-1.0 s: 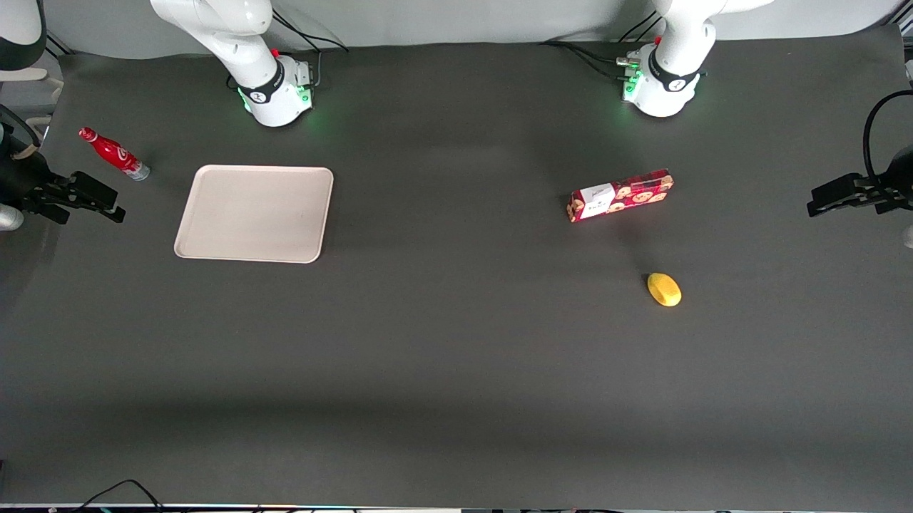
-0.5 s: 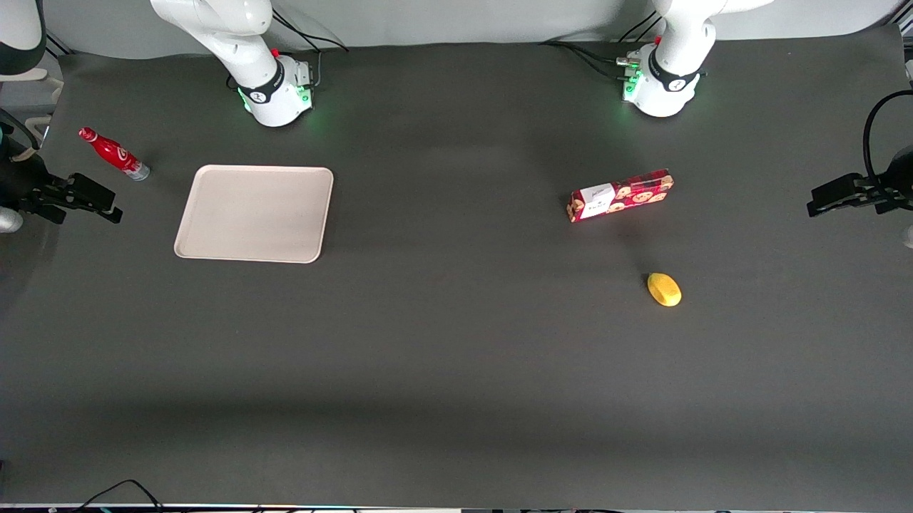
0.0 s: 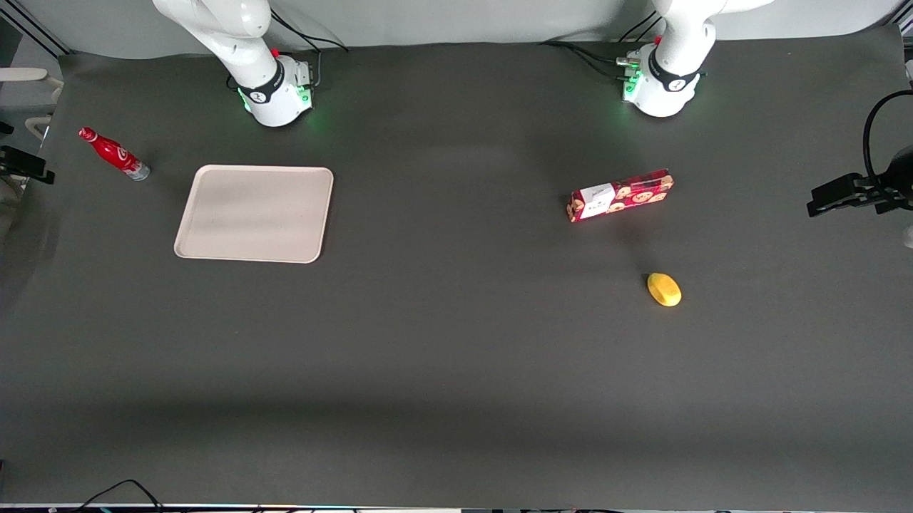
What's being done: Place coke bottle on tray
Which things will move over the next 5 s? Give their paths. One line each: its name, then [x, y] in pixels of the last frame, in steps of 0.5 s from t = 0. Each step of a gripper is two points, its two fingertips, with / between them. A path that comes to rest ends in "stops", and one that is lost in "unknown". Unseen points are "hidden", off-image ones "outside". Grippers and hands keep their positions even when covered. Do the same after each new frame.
red coke bottle: [117, 155] [117, 155] [117, 155] [117, 155] [117, 155] [117, 155] [117, 155] [113, 154] [81, 161] [42, 170] [49, 185]
gripper: [4, 181]/[55, 181] [8, 158]/[52, 157] [43, 137]/[82, 138] [63, 137]/[99, 137] [72, 142]/[108, 142] [74, 141]/[109, 141] [87, 143]/[105, 143] [89, 143]/[103, 143] [38, 136]/[54, 136] outside [22, 174]/[45, 176]

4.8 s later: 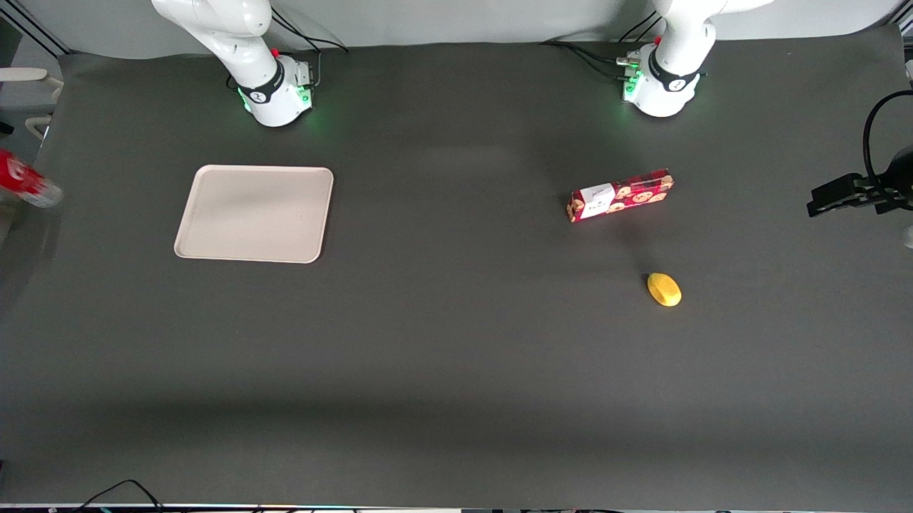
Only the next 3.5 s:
red coke bottle: [19, 175] [98, 201] [167, 223] [184, 220] [193, 217] stops
gripper: outside [85, 200]/[105, 200] [142, 213]/[158, 212] [156, 209]/[170, 208] [167, 207]/[181, 206] [150, 208]/[186, 205] [92, 216]/[138, 211] [18, 206]/[74, 203]

